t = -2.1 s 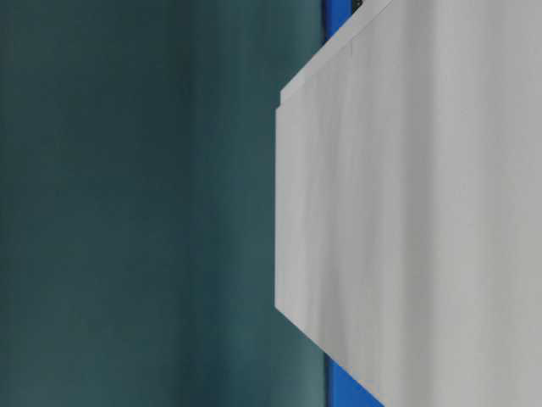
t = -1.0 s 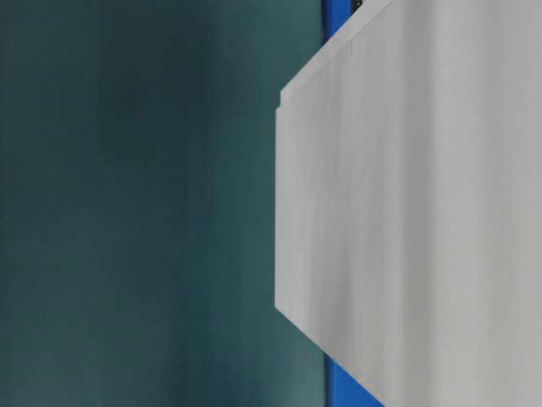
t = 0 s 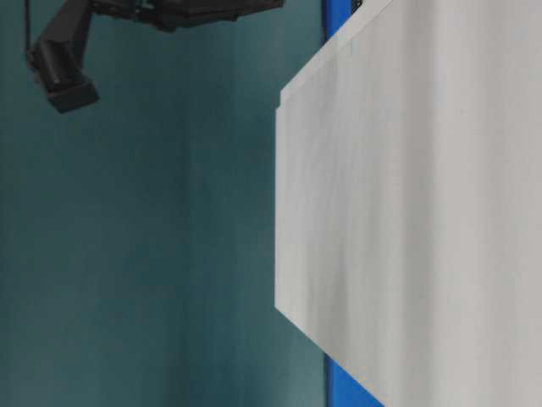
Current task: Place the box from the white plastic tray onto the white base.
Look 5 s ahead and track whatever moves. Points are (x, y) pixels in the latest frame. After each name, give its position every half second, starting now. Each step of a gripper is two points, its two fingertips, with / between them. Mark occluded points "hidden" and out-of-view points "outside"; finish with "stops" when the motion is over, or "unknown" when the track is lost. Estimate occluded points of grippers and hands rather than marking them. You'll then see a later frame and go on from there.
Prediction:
small black Dynamixel box: (384, 2) (384, 2) (384, 2) (384, 2) (384, 2) (384, 2) (334, 0) (217, 0) (163, 36) (173, 82) (227, 102)
black robot gripper: (281, 0)/(283, 2) (305, 0)/(302, 9) (338, 0)/(334, 16) (369, 1)/(361, 19) (388, 4)/(379, 26) (392, 1)/(384, 13) (339, 0)/(331, 2) (225, 0)/(220, 0) (172, 22)/(168, 34) (182, 75)/(178, 83) (236, 96)/(231, 104)

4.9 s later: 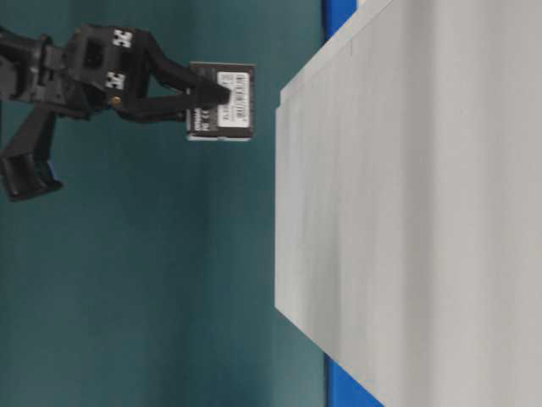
small black Dynamixel box: (220, 101) (251, 108) (270, 112) (276, 114) stops
black robot gripper: (229, 95)/(224, 103) (262, 102)/(256, 109) (281, 105)/(274, 113) (288, 107)/(280, 115) (290, 107)/(282, 115) (289, 107)/(281, 115) (289, 107)/(281, 115) (299, 103)/(284, 115) (274, 119)/(262, 122) outside outside

